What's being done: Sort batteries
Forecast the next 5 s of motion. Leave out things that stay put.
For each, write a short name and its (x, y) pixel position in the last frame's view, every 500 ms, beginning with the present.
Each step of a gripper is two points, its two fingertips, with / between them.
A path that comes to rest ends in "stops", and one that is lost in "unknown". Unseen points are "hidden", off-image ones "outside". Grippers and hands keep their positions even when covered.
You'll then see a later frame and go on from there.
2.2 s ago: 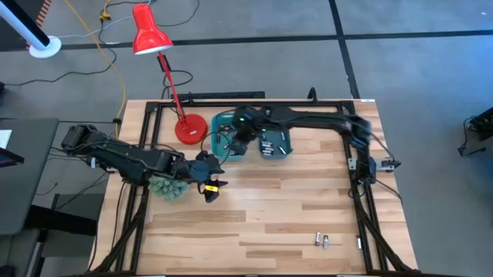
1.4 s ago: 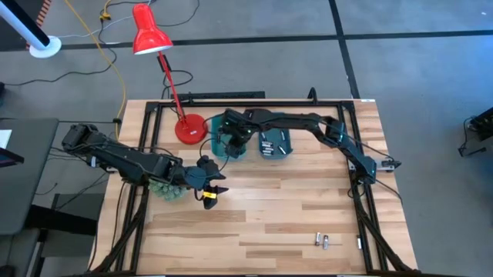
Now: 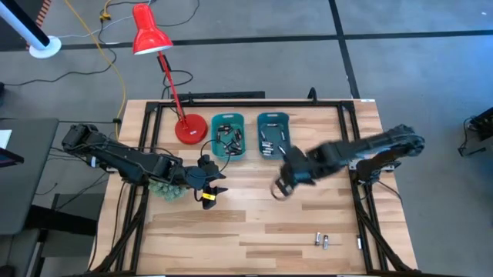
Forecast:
robot's right gripper: (286, 177)/(292, 172) (314, 214)/(321, 214) (311, 229)/(319, 228) (311, 236)/(318, 236) (310, 240)/(318, 238) (309, 246)/(312, 239) (315, 247)/(314, 238) (320, 244)/(318, 236) (319, 244)/(317, 236) (317, 239)/(316, 238) (308, 228)/(308, 227)

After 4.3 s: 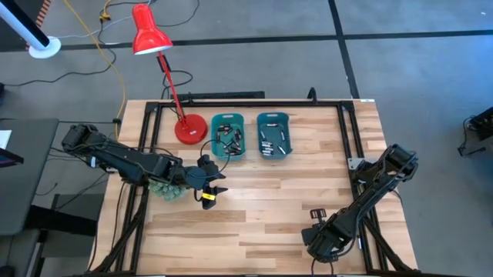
robot's right gripper: (318, 242)/(316, 237) (312, 235)/(312, 235) (297, 217)/(297, 216) (266, 160)/(266, 159) (269, 129)/(270, 129) (268, 141)/(269, 141) (267, 140)/(273, 138) (275, 138)/(280, 135) (324, 185)/(330, 182) (336, 227)/(342, 225) (331, 244)/(337, 242)

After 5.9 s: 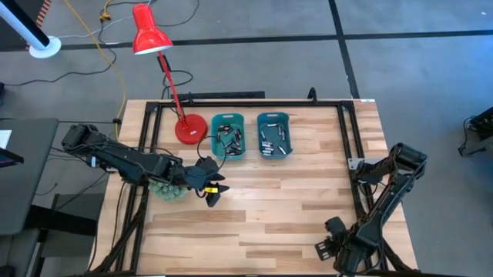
robot's left gripper: (226, 179)/(229, 187) (226, 179)/(229, 188) (226, 179)/(229, 188) (226, 182)/(228, 192) (228, 174)/(229, 184) (228, 152)/(231, 160) (228, 146)/(233, 153) (228, 146)/(233, 152) (228, 146)/(233, 152) (227, 147)/(231, 154) (223, 154)/(227, 161)
robot's right gripper: (328, 248)/(336, 245) (321, 244)/(330, 242) (324, 241)/(325, 241) (311, 218)/(312, 218) (289, 177)/(290, 177) (277, 132)/(277, 132) (268, 134)/(269, 134) (268, 137)/(269, 136) (268, 136)/(271, 134) (274, 128)/(277, 126) (312, 152)/(317, 150)

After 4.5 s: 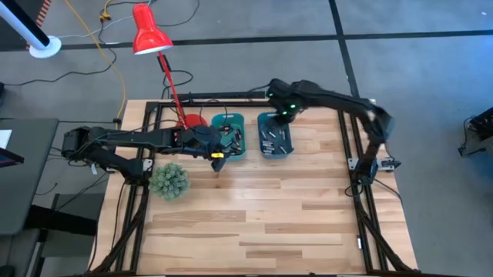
robot's left gripper: (227, 147)/(231, 154) (223, 154)/(227, 161) (224, 163)/(227, 171) (226, 168)/(229, 175) stops
robot's right gripper: (276, 128)/(279, 125) (315, 155)/(320, 154) (336, 201)/(341, 200) (340, 215)/(344, 212) (335, 218)/(338, 214) (339, 226)/(342, 221) (329, 224)/(332, 220) (290, 215)/(290, 214) (284, 208)/(284, 207) (296, 199)/(298, 192) (320, 219)/(325, 205)

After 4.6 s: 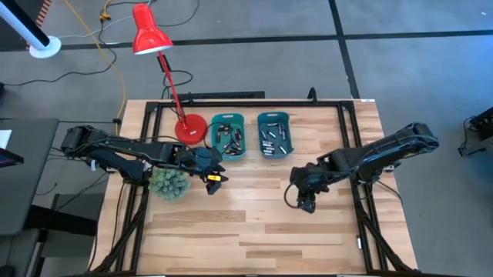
robot's left gripper: (226, 171)/(228, 179) (225, 171)/(228, 179) (226, 170)/(228, 178) (226, 170)/(229, 178) (226, 170)/(229, 178) (226, 171)/(229, 178) (226, 171)/(229, 178) (226, 171)/(229, 178) (226, 167)/(229, 174) (226, 162)/(229, 170) (224, 146)/(229, 153)
robot's right gripper: (297, 201)/(299, 192) (324, 222)/(330, 207) (341, 242)/(344, 225) (351, 250)/(352, 233) (361, 252)/(360, 234) (365, 253)/(363, 239) (364, 247)/(363, 235) (333, 229)/(335, 218) (293, 188)/(299, 180) (259, 144)/(267, 140) (268, 134)/(274, 127)

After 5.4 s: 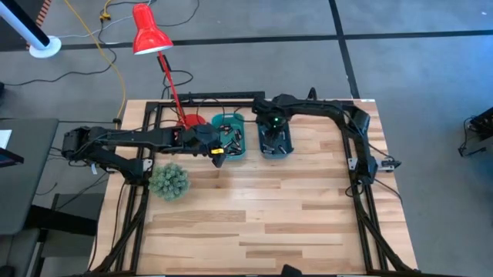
robot's left gripper: (223, 143)/(228, 149) (223, 143)/(228, 149) (225, 149)/(227, 159) (203, 157)/(204, 166) (193, 162)/(191, 172) stops
robot's right gripper: (271, 139)/(275, 131) (271, 139)/(275, 130) (275, 141)/(279, 131) (275, 141)/(280, 131) (275, 142)/(280, 131) (267, 129)/(271, 118) (274, 132)/(277, 122) (275, 123)/(282, 116) (274, 118)/(280, 109) (275, 131)/(280, 121) (297, 161)/(302, 152)

